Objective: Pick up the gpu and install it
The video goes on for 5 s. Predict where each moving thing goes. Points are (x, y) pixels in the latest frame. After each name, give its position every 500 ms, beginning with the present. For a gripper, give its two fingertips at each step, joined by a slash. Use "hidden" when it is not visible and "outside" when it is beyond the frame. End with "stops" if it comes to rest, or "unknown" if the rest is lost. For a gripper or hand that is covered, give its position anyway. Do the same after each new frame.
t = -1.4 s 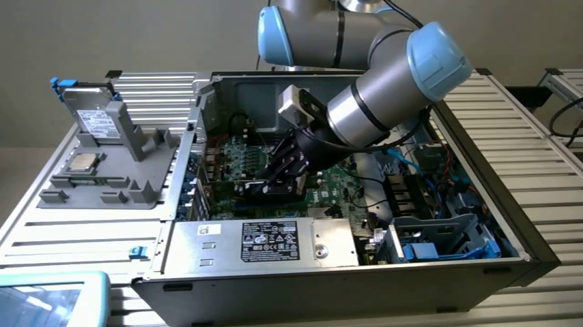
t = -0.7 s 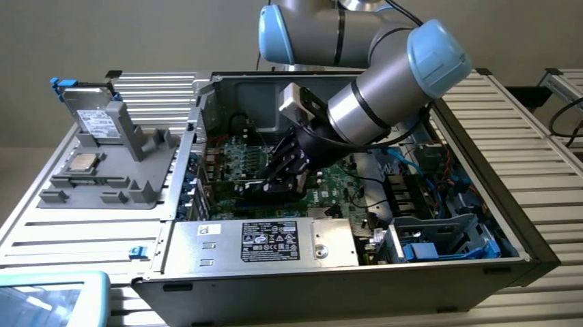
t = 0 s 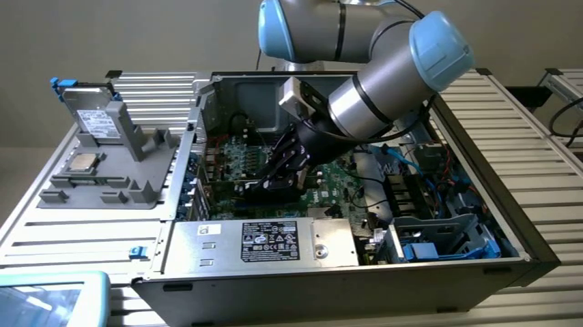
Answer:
gripper: (260, 178)/(259, 190) (260, 176)/(258, 188) (259, 171)/(258, 184) (259, 163)/(257, 176) (259, 160)/(257, 172) (262, 162)/(260, 174) (268, 166)/(267, 178) (275, 169)/(274, 181) (279, 171)/(278, 183) stops

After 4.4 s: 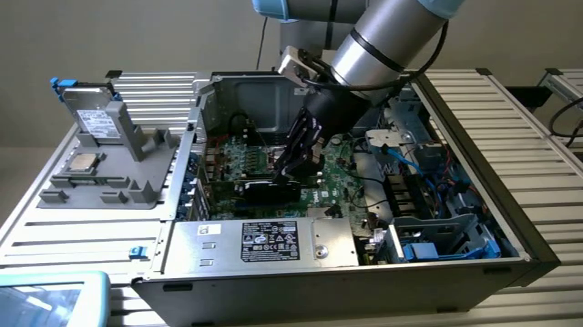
gripper: (279, 170)/(278, 182) (280, 169)/(279, 180) (283, 167)/(283, 179) (287, 166)/(286, 177) (295, 166)/(295, 177) (303, 167)/(303, 178) (306, 166)/(306, 177) (307, 161)/(307, 172) (313, 160)/(313, 172) (317, 160)/(317, 172) (319, 161)/(319, 172)

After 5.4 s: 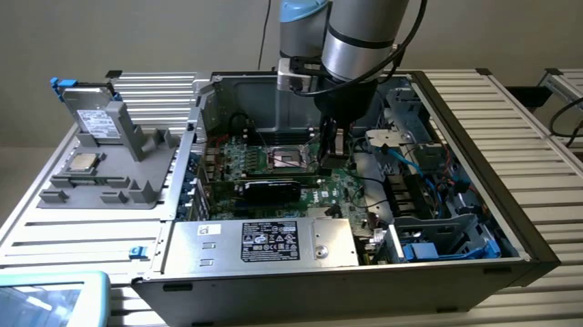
gripper: (323, 161)/(323, 173) (323, 161)/(323, 173) (323, 164)/(323, 170) (323, 163)/(323, 170) (323, 159)/(324, 173) (321, 159)/(322, 172) (316, 159)/(317, 173) (315, 161)/(315, 174) (310, 161)/(310, 175) (305, 163)/(306, 176) (300, 164)/(300, 177)

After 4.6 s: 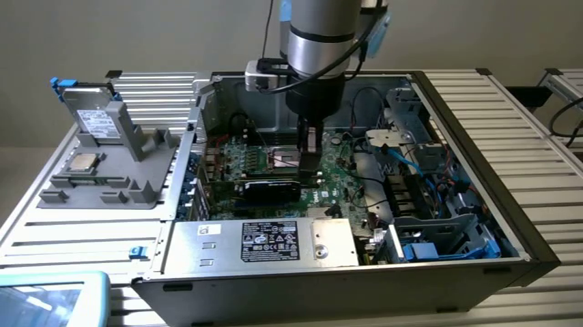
gripper: (304, 163)/(305, 176) (299, 164)/(299, 177) (294, 166)/(293, 179) (286, 167)/(285, 180) (278, 168)/(277, 181) (271, 170)/(270, 183) (269, 176)/(268, 190) stops

